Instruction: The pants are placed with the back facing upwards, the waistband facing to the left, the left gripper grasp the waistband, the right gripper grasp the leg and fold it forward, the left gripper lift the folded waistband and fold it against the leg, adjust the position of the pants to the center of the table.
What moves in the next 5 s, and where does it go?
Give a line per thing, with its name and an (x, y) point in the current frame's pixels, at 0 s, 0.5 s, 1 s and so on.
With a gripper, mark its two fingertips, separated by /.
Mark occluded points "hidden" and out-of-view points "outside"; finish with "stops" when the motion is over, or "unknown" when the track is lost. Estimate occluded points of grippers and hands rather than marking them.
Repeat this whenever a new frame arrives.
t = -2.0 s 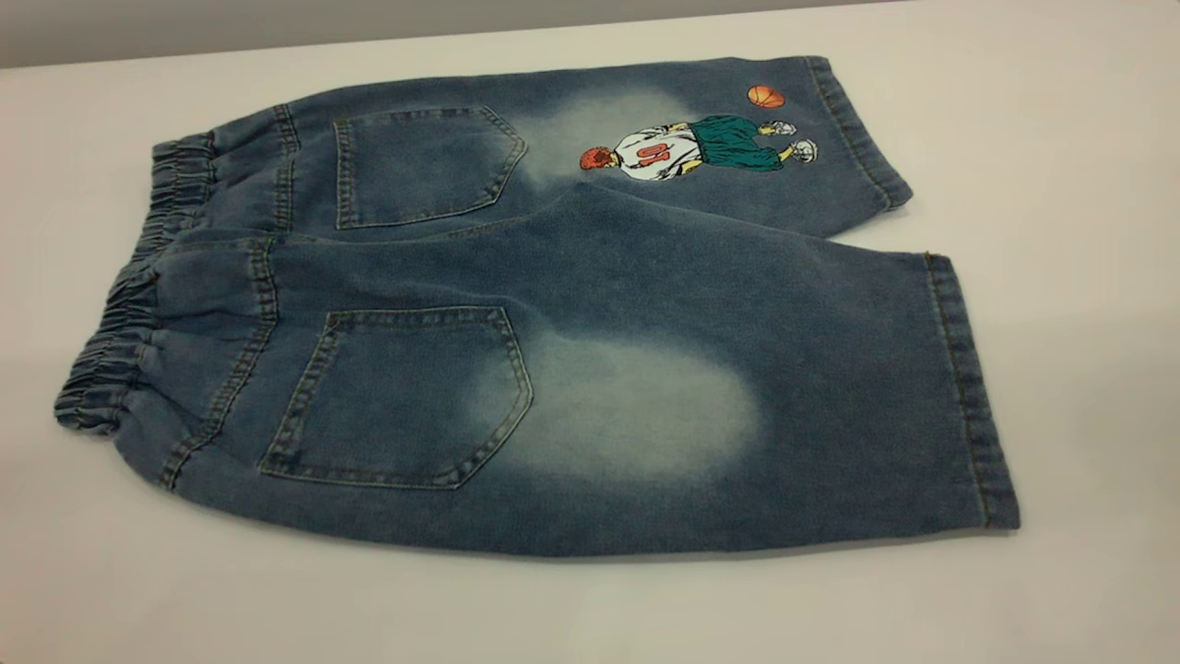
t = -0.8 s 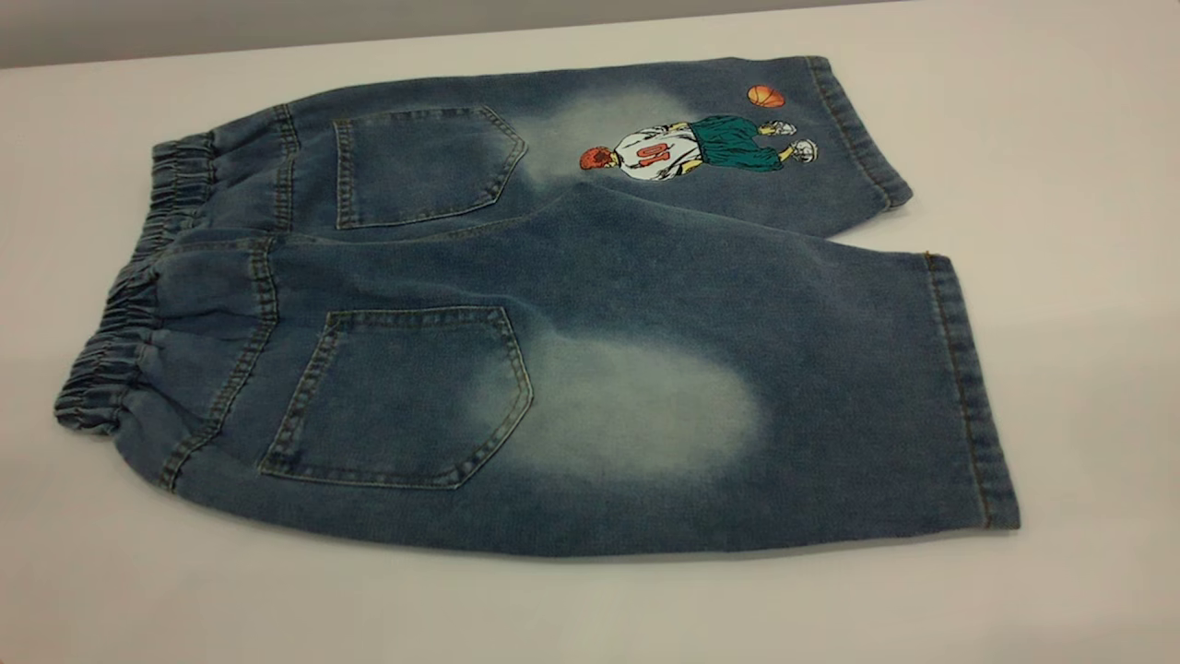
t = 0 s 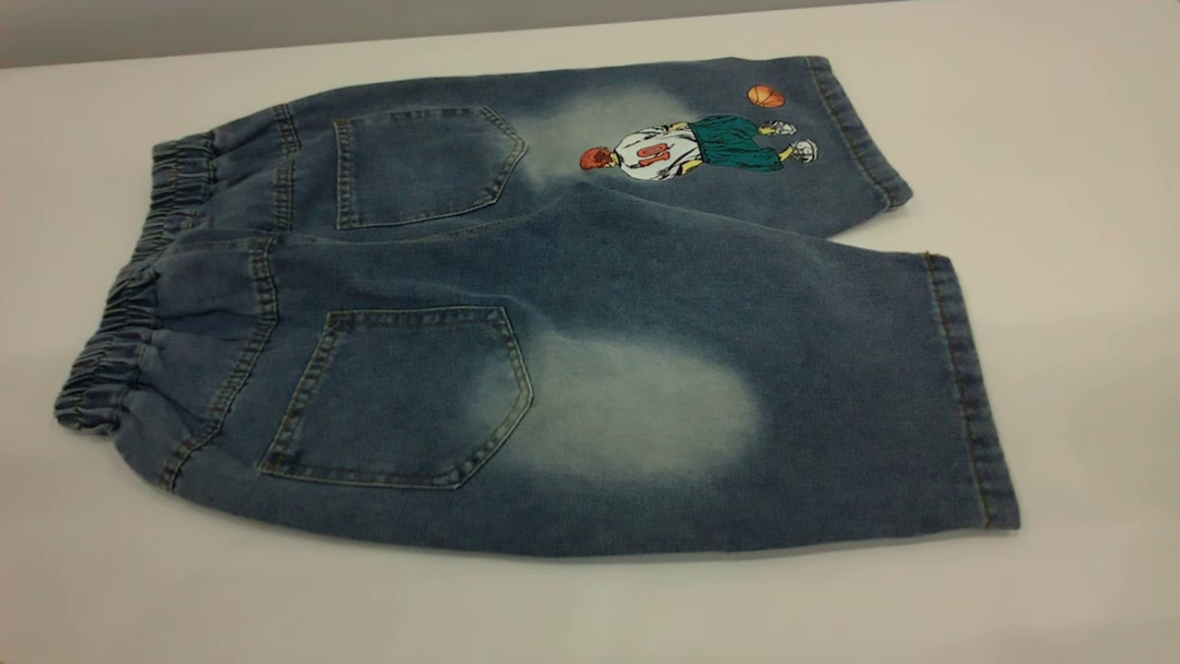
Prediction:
robot's right gripper: outside outside outside (1065, 144)/(1117, 185) (1009, 415)/(1072, 444) (1012, 492)/(1077, 515) (982, 456)/(1042, 478) (976, 473)/(1038, 485) (977, 519)/(1039, 530) (940, 516)/(1001, 526) (940, 511)/(976, 517)

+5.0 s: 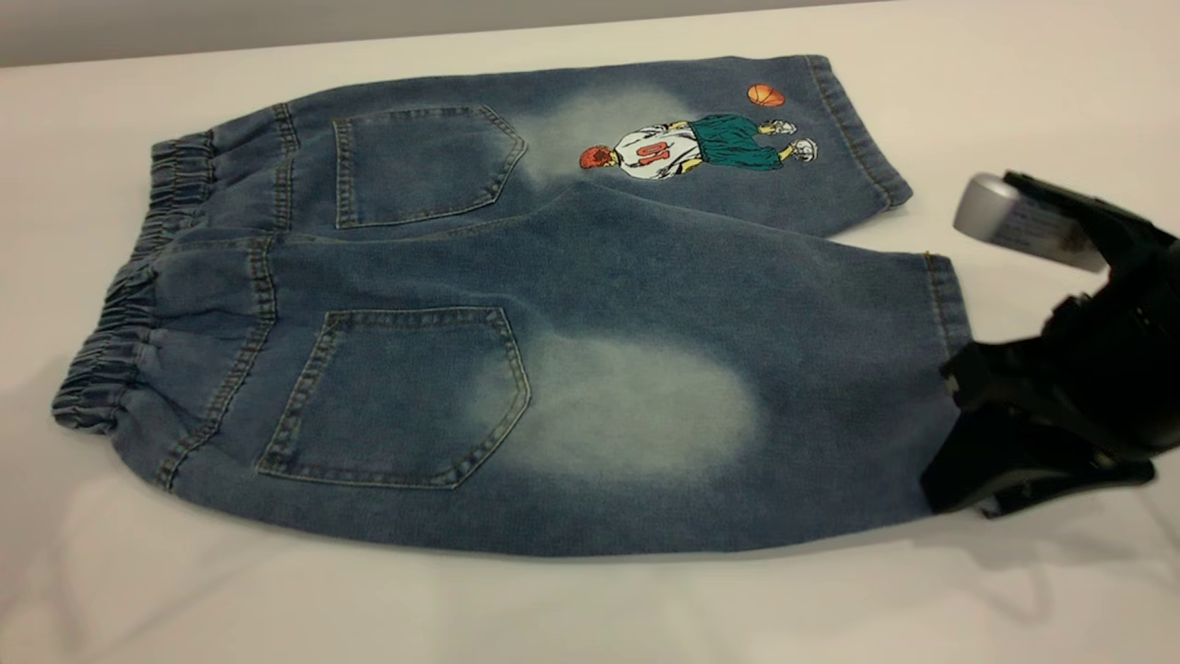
blue denim pants: (529, 314) (528, 311) (525, 301) (525, 301) (525, 301) (517, 293) (504, 280) (491, 267) (474, 228) (483, 158) (481, 130)
robot's left gripper: outside outside outside outside/(65, 351) (34, 390)/(106, 379) (63, 406)/(131, 398) (85, 406)/(118, 400) (60, 378)/(73, 376) (38, 249)/(51, 246) (43, 58)/(55, 55) (110, 33)/(121, 31)
robot's right gripper: (941, 507)/(971, 512) (947, 485)/(951, 485) (952, 399)/(955, 399) (953, 401)/(957, 401) (952, 402)/(956, 402) (951, 403)/(955, 403) (951, 403)/(955, 403) (947, 391)/(951, 391) (901, 191)/(904, 192) (865, 56)/(869, 57) (816, 42)/(819, 42)

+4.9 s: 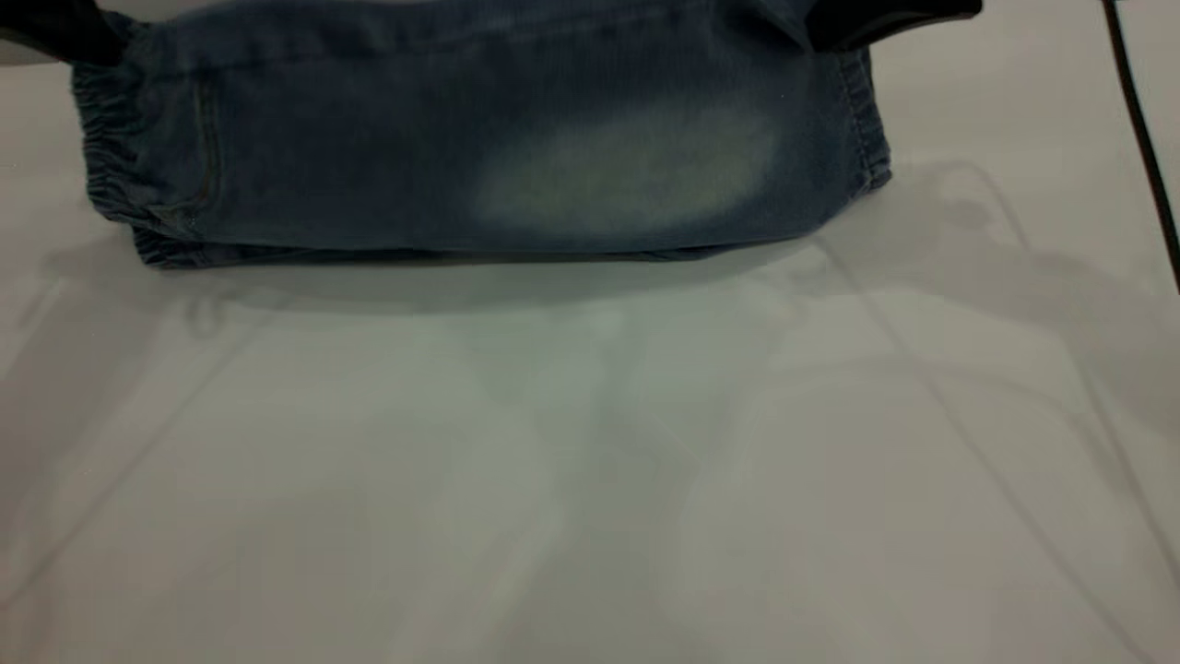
blue denim pants: (479, 129) (490, 138) (501, 146) (508, 156) (510, 167) (511, 173) (511, 173) (511, 173) (522, 170) (533, 167) (539, 166)
robot's left gripper: (100, 41)/(112, 39) (149, 25)/(160, 23) (168, 76)/(178, 75) (139, 67)/(193, 66) (11, 64)/(90, 66) (93, 121)/(160, 118) (160, 162)/(220, 155) (152, 156)/(213, 149) (73, 161)/(138, 164) (152, 190)/(210, 185) (179, 181)/(209, 177)
robot's right gripper: (823, 45)/(826, 45) (809, 35)/(812, 34) (834, 64)/(837, 63) (798, 77)/(850, 75) (758, 23)/(815, 29) (773, 47)/(830, 51) (768, 54)/(825, 59) (725, 66)/(782, 71) (726, 67)/(783, 73) (726, 67)/(783, 72) (694, 67)/(747, 68)

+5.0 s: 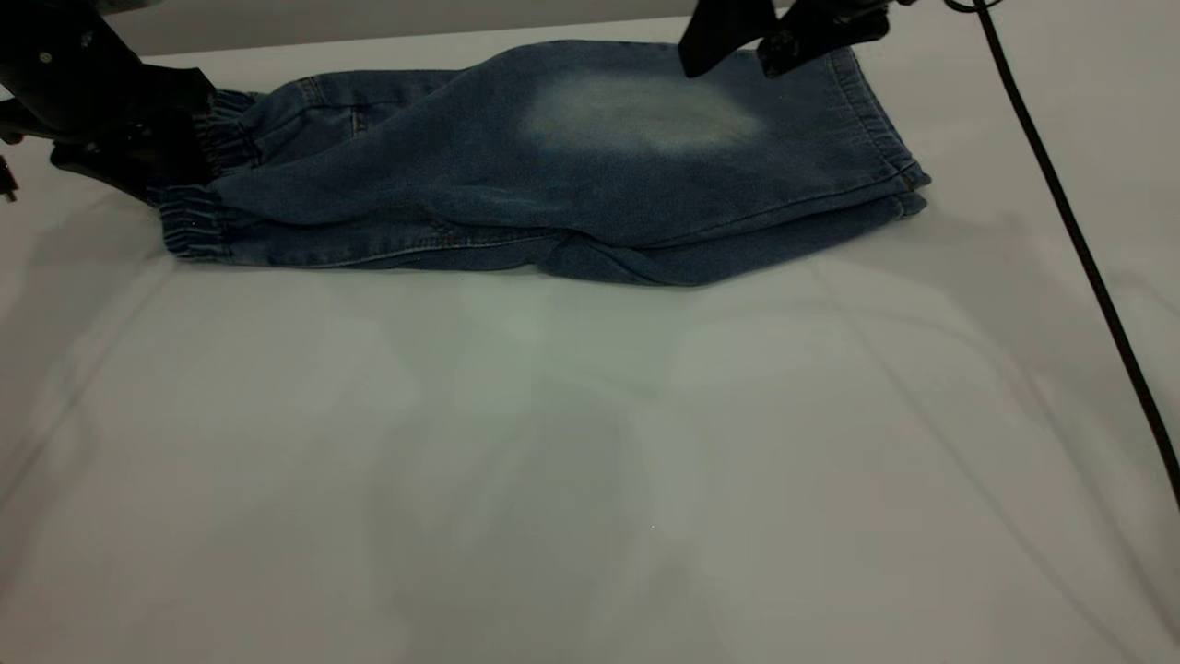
blue denim pants: (538, 166) (547, 166) (548, 166) (533, 169) (541, 172) (557, 171) (577, 170) (605, 170) (623, 172) (639, 173) (664, 172)
robot's left gripper: (177, 182)/(212, 177) (191, 181)/(197, 180) (189, 172)/(195, 171) (187, 75)/(193, 74) outside outside outside outside outside outside outside
robot's right gripper: (700, 68)/(752, 69) (640, 79)/(690, 72) (624, 136)/(668, 123) (622, 219)/(662, 197) (564, 165)/(605, 142) (715, 49)/(757, 15) (744, 145)/(786, 118) (743, 210)/(783, 184) (738, 5)/outside outside outside

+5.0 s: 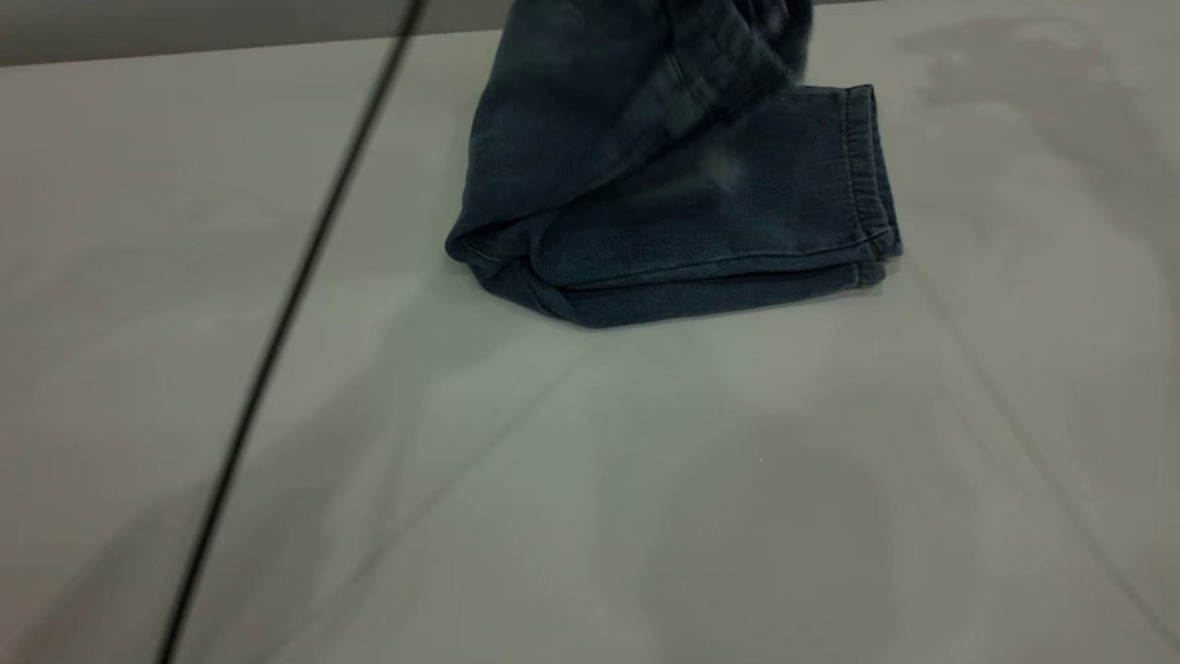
blue denim pants: (664, 172) (664, 172) (664, 178) (664, 181) (639, 205) (618, 225) stops
robot's left gripper: outside outside (690, 18)/(744, 31) (608, 79)/(658, 102) (583, 189)/(631, 211) (532, 193)/(586, 215) outside outside outside outside outside

